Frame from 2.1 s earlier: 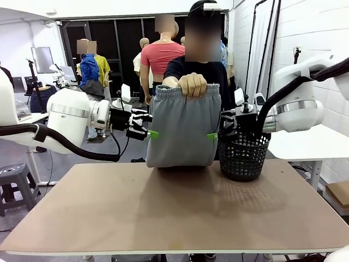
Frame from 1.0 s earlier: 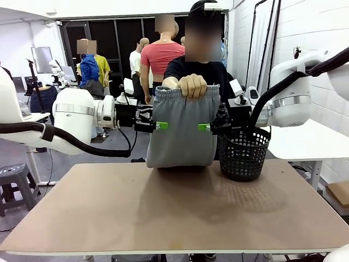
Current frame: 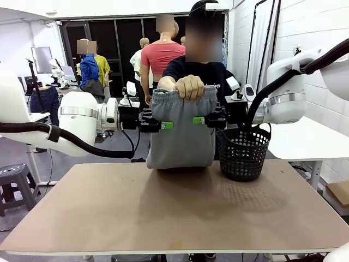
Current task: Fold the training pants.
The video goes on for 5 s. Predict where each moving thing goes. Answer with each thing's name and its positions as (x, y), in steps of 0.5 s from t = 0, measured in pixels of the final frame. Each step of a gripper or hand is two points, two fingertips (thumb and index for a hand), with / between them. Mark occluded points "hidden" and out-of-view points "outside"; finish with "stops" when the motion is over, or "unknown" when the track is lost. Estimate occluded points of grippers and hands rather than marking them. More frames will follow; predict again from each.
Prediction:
hand on the left: (194, 97)/(199, 97) (194, 97)/(199, 97) (194, 98)/(199, 98) (193, 100)/(198, 100) (200, 91)/(196, 85) (182, 104)/(177, 102) outside outside outside outside outside
robot's left gripper: (173, 126)/(172, 117) (174, 122)/(174, 120) (174, 122)/(174, 121) (174, 125)/(174, 124) stops
robot's right gripper: (191, 113)/(192, 120) (190, 116)/(190, 118) (190, 119)/(190, 119) stops

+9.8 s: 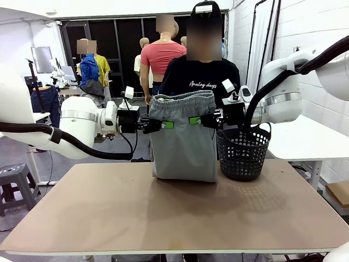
hand on the left: outside outside (170, 103)/(173, 109) (168, 89)/(172, 94) (160, 88)/(163, 93) (154, 90)/(156, 94) (167, 88)/(164, 89) (179, 86)/(171, 84) (185, 92)/(185, 87) (181, 100)/(186, 98) (181, 102)/(184, 104)
hand on the right: outside outside (206, 106)/(203, 111) (208, 90)/(204, 95) (205, 86)/(201, 91) (200, 87)/(197, 91) (198, 94)/(196, 100) (197, 101)/(194, 108) (195, 102)/(192, 108) (194, 100)/(192, 107) (192, 92)/(196, 96)

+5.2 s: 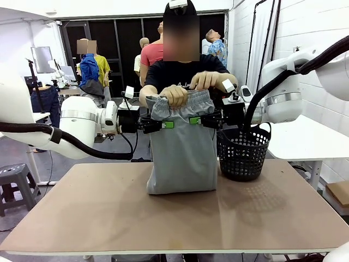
robot's left gripper: (174, 125)/(174, 124) (174, 124)/(174, 124) (174, 124)/(174, 124) (174, 124)/(174, 124) (174, 125)/(174, 124) (172, 127)/(173, 121) (169, 128)/(170, 118) (168, 128)/(169, 119) (162, 131)/(162, 122) (158, 130)/(157, 121) (155, 132)/(154, 123)
robot's right gripper: (189, 120)/(189, 121) (189, 120)/(189, 121) (189, 120)/(189, 121) (189, 120)/(189, 121) (189, 120)/(189, 122) (190, 117)/(191, 124) (192, 115)/(193, 125) (192, 116)/(193, 125) (196, 118)/(196, 128) (203, 120)/(202, 129) (209, 119)/(208, 129)

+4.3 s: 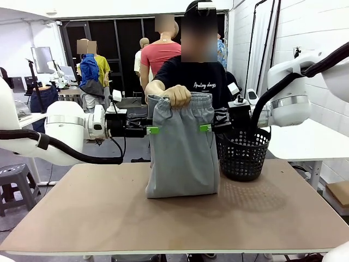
robot's left gripper: (159, 130)/(158, 122) (157, 131)/(155, 122) (153, 132)/(150, 123) (149, 131)/(146, 122) (154, 133)/(151, 124) (156, 132)/(154, 123) (155, 140)/(158, 128) (157, 139)/(158, 129) (164, 138)/(165, 128) (170, 136)/(170, 127) (176, 134)/(173, 127)
robot's right gripper: (199, 119)/(200, 128) (207, 120)/(207, 129) (210, 119)/(208, 128) (209, 120)/(208, 128) (206, 121)/(206, 129) (204, 126)/(208, 134) (202, 126)/(206, 134) (198, 127)/(202, 135) (193, 125)/(197, 133) (191, 125)/(194, 134) (190, 125)/(192, 133)

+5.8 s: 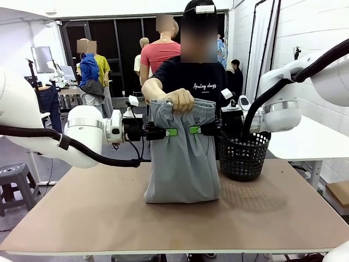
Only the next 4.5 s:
hand on the left: (185, 107)/(190, 109) (186, 107)/(191, 109) (186, 108)/(191, 109) (190, 103)/(198, 104) (211, 87)/(213, 82) outside outside outside outside outside

